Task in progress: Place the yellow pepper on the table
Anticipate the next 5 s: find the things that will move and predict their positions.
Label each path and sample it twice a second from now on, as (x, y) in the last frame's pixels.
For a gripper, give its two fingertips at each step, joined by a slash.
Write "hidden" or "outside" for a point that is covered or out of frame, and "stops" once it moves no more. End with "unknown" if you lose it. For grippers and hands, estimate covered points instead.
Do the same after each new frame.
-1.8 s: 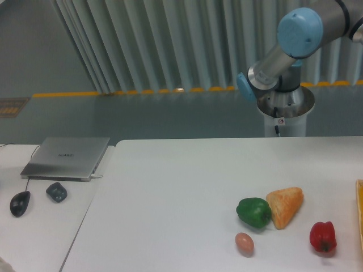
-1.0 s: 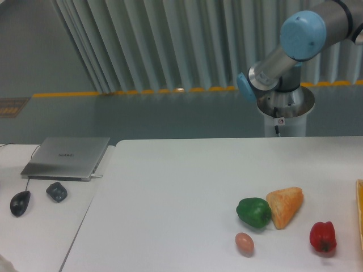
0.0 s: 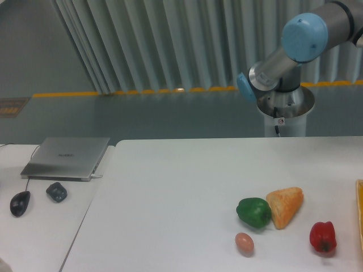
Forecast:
yellow bell pepper: hidden hidden hidden hidden (359, 216) (322, 221) (290, 232) (284, 235) (285, 236) (285, 237) (285, 241)
gripper: outside outside outside outside outside (335, 227)/(312, 216) (296, 236)/(277, 225) (296, 242)/(277, 231) (298, 242)/(277, 231) (299, 243)/(276, 230) (300, 243)/(271, 226)

